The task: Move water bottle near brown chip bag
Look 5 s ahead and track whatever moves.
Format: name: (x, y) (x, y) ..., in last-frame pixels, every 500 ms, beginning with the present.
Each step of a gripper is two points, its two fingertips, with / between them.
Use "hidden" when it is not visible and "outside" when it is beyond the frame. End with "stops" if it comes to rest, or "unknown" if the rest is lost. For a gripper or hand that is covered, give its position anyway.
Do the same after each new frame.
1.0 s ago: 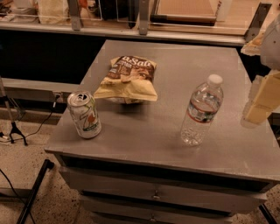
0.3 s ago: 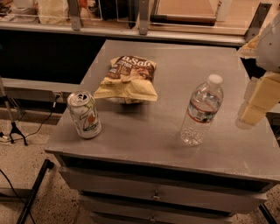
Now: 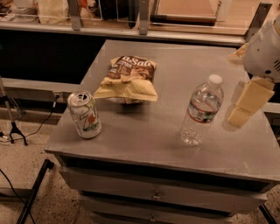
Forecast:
clear plastic water bottle: (202, 112) (202, 112) (202, 112) (200, 109) (199, 106) (196, 99) (189, 83) (183, 70) (180, 63) (176, 65) (174, 66)
robot gripper with yellow fingers: (227, 128)/(228, 59) (209, 129)/(209, 68) (206, 129)/(205, 69) (202, 122)/(202, 76) (198, 115)/(200, 82) (193, 104)/(196, 82) (186, 88)/(189, 66) (181, 74)/(184, 54) (177, 65)/(180, 47) (174, 66)/(177, 49) (171, 67)/(174, 51)

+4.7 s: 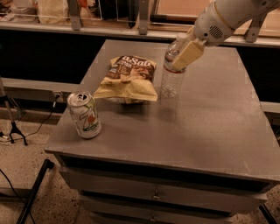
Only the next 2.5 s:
robot gripper with yellow fingers: (172, 67)/(175, 51) (170, 67)/(173, 51) (169, 70)/(172, 47) (171, 75)/(173, 38) (182, 76)/(184, 34) (194, 72)/(198, 27)

